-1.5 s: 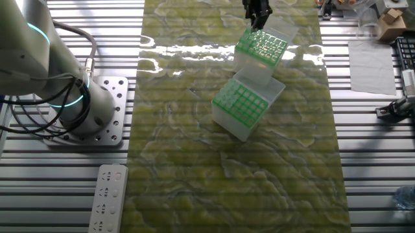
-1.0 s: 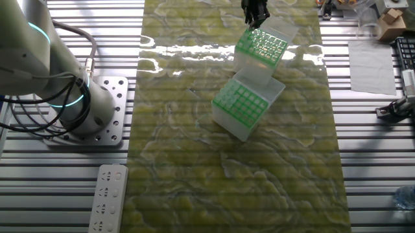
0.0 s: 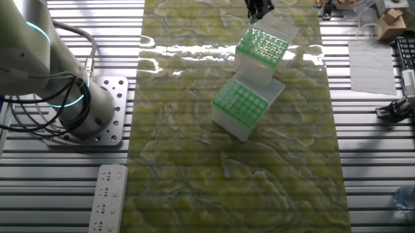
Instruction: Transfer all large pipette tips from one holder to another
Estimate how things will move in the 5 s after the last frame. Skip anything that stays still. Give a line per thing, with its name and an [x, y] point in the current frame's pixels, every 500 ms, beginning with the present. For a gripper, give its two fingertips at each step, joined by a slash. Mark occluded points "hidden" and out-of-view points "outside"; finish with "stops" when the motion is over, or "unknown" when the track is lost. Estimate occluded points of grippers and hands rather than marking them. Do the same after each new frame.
large clear pipette tip: [249, 34] [253, 25] [257, 17] [255, 31] [249, 60] [246, 71] [243, 76] [239, 80] [237, 83] [235, 93] [234, 96]
gripper: [251, 19]/[252, 21] [253, 7]/[255, 9] outside [258, 9]/[260, 12] [253, 42]/[256, 46] [248, 54]/[251, 57] [245, 60]/[248, 63] [241, 66]/[244, 69] [240, 68]/[242, 71] [239, 68]/[243, 73] [238, 61]/[249, 73]

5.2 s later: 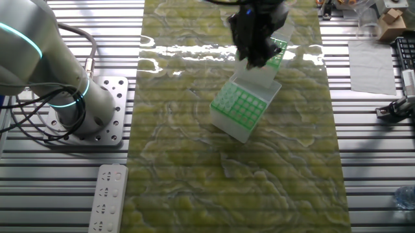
gripper: [245, 55]/[253, 65] [254, 38]/[259, 43] [250, 29]/[254, 35] [248, 35]/[252, 40] [247, 33]/[251, 38] [245, 31]/[249, 36] [241, 31]/[247, 36] [237, 32]/[249, 37] [236, 33]/[249, 38] [236, 36]/[248, 40] [237, 38]/[245, 41]

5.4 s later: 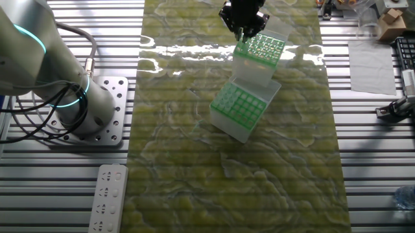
large clear pipette tip: [239, 52] [243, 45] [248, 25] [248, 18] [249, 22] [251, 25] [251, 46] [250, 66] [250, 71] [247, 73] [246, 74]
gripper: [241, 39]/[243, 40] [245, 31]/[248, 33] [249, 13]/[252, 15] [250, 5]/[253, 7] outside [252, 8]/[256, 11] [256, 36]/[260, 38] [254, 50]/[258, 52] [256, 54]/[259, 56] [251, 57]/[254, 59] [250, 58]/[253, 60]

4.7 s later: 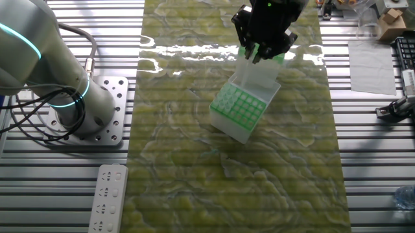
large clear pipette tip: [246, 73] [245, 74] [244, 76] [243, 78] [239, 90] [237, 98] stops
gripper: [250, 58]/[253, 60] [247, 59]/[250, 61] [247, 60]/[250, 62] [247, 62]/[250, 63] [245, 60]/[252, 64] [252, 49]/[258, 54] [253, 38]/[258, 43] [251, 30]/[256, 35] [247, 35]/[252, 40] [247, 38]/[252, 42] [248, 40]/[252, 45]

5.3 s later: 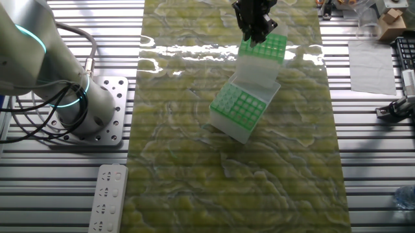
large clear pipette tip: [249, 56] [249, 56] [249, 55] [249, 51] [249, 36] [252, 25] [253, 43] [257, 63] [254, 72] [248, 77] [247, 79]
gripper: [247, 40]/[252, 45] [247, 41]/[252, 46] [248, 43]/[251, 45] [250, 36]/[252, 38] [249, 16]/[251, 18] outside [256, 23]/[259, 25] [259, 43]/[263, 45] [257, 53]/[260, 55] [250, 59]/[254, 61] [247, 61]/[250, 63]

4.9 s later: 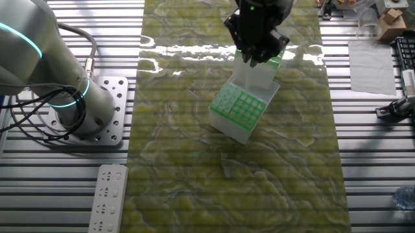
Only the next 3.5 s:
large clear pipette tip: [247, 78] [245, 80] [243, 81] [243, 90] [242, 99] stops
gripper: [248, 61]/[251, 63] [245, 63]/[248, 65] [243, 63]/[246, 65] [242, 64]/[247, 67] [242, 63]/[249, 67] [248, 55]/[249, 56] [248, 41]/[248, 41] [245, 25]/[245, 25]

